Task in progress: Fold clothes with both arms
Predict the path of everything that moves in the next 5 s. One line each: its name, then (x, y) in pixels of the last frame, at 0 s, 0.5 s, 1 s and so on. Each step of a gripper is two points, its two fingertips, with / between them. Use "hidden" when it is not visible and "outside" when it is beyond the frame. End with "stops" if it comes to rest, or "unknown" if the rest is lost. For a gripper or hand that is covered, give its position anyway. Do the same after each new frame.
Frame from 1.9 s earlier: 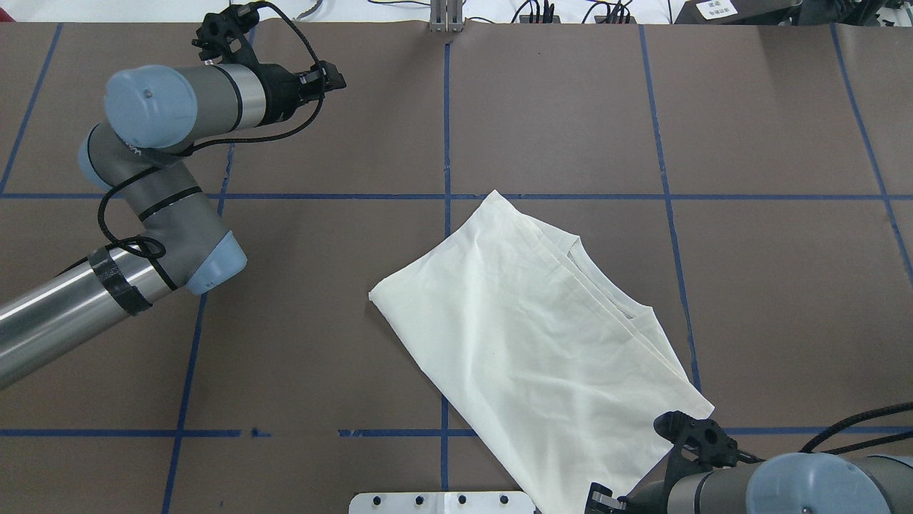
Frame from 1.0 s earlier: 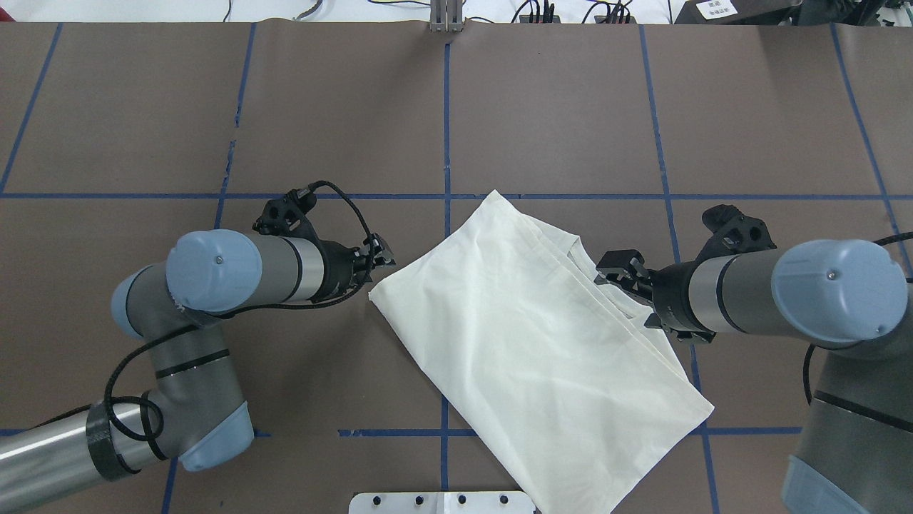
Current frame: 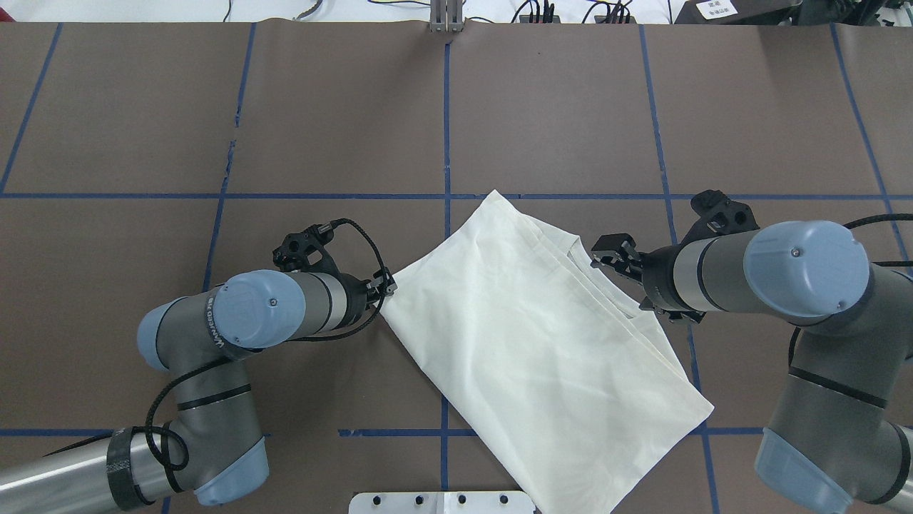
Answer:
white T-shirt: (539, 356) (531, 349) (496, 314) (458, 264) (447, 248) stops
robot's left gripper: (367, 302)/(391, 287) (374, 288)/(375, 288) (352, 205)/(354, 205) (372, 106)/(374, 105) (351, 100)/(372, 92) (339, 125)/(362, 115) (340, 127)/(364, 117) (340, 128)/(364, 118) (340, 128)/(364, 118) (341, 130)/(365, 119) (346, 210)/(369, 194)
robot's right gripper: (596, 263)/(641, 301) (597, 263)/(641, 302) (596, 264)/(640, 302) (585, 264)/(630, 302) (537, 268)/(579, 307) (506, 301)/(544, 336) (506, 324)/(538, 352) (508, 336)/(538, 361) (518, 349)/(531, 359) (522, 352)/(524, 353) (521, 348)/(523, 349)

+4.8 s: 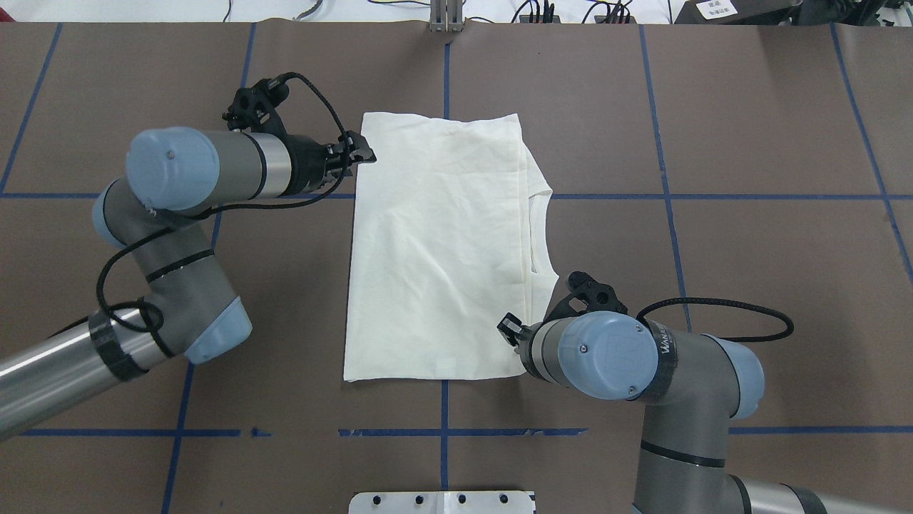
white T-shirt: (447, 248) (447, 248) (447, 248) (447, 248) (447, 248) (447, 264) (445, 298) (438, 272) (434, 267) (439, 263) (439, 261)
robot's left gripper: (350, 169)/(372, 155) (339, 300)/(364, 281) (339, 363)/(366, 343) (341, 372)/(363, 355) (345, 377)/(361, 365) (361, 371)/(362, 370) (371, 396)/(372, 395) (361, 355)/(362, 354) (355, 366)/(356, 365) (352, 322)/(353, 321) (359, 282)/(360, 281)
robot's right gripper: (520, 348)/(523, 350) (521, 347)/(523, 349) (522, 347)/(524, 349) (522, 347)/(524, 348) (522, 347)/(524, 349) (522, 347)/(524, 349) (550, 357)/(552, 359) (536, 287)/(538, 290) (526, 270)/(529, 272) (517, 243)/(519, 245) (508, 234)/(510, 237)

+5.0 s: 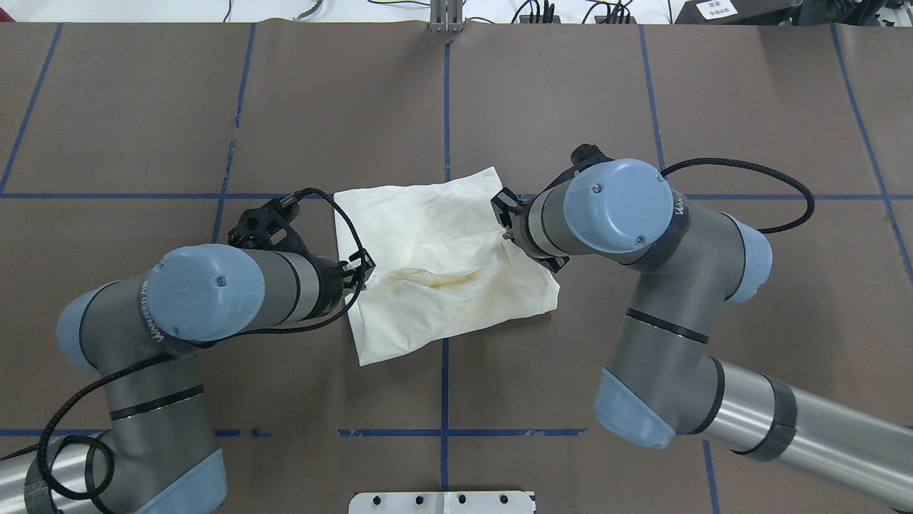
white T-shirt: (439, 261) (439, 259) (438, 248) (436, 236) (433, 224) (422, 211) (409, 198) stops
robot's left gripper: (359, 283)/(360, 282) (351, 269)/(351, 268) (344, 246)/(345, 245) (341, 202)/(342, 202) (336, 191)/(337, 190) (326, 181)/(327, 181) (306, 162)/(308, 161) (269, 142)/(289, 133) (276, 145)/(303, 132) (305, 213)/(330, 204) (301, 235)/(301, 235)
robot's right gripper: (510, 235)/(512, 237) (502, 224)/(504, 226) (495, 210)/(497, 212) (495, 188)/(497, 189) (486, 164)/(487, 166) (473, 144)/(475, 146) (460, 131)/(464, 135) (437, 110)/(464, 140) (427, 99)/(462, 137) (430, 118)/(461, 151) (441, 125)/(448, 133)

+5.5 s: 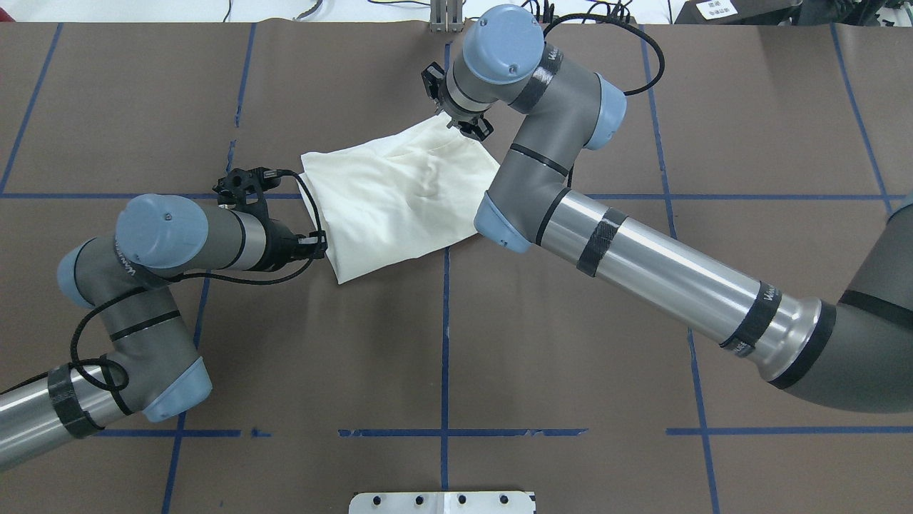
robot's left gripper: (321, 251)/(322, 251) (348, 244)/(348, 244) (360, 290)/(360, 290) (360, 314)/(361, 314) (362, 266)/(362, 266) (362, 257)/(362, 257) (352, 261)/(352, 261) (300, 258)/(300, 258) (156, 207)/(157, 207) outside outside
robot's right gripper: (441, 113)/(451, 123) (454, 109)/(465, 123) (456, 107)/(468, 120) (457, 102)/(470, 118) (496, 110)/(520, 137) (549, 105)/(586, 143) (552, 105)/(589, 143) (568, 103)/(606, 142) (685, 128)/(729, 157) (844, 156)/(894, 173) outside

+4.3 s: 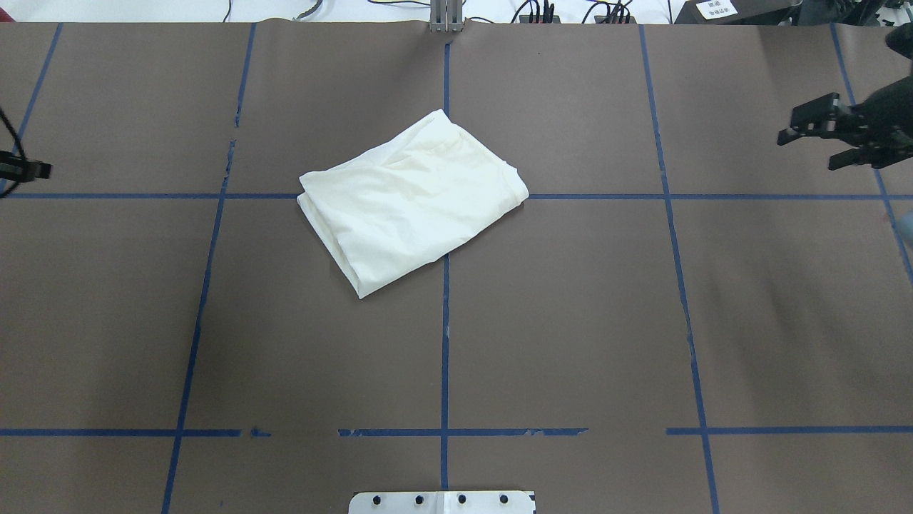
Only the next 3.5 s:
robot's left gripper: (39, 168)/(44, 170) outside outside outside outside stops
robot's right gripper: (780, 142)/(828, 164) (907, 169)/outside outside outside outside outside outside outside

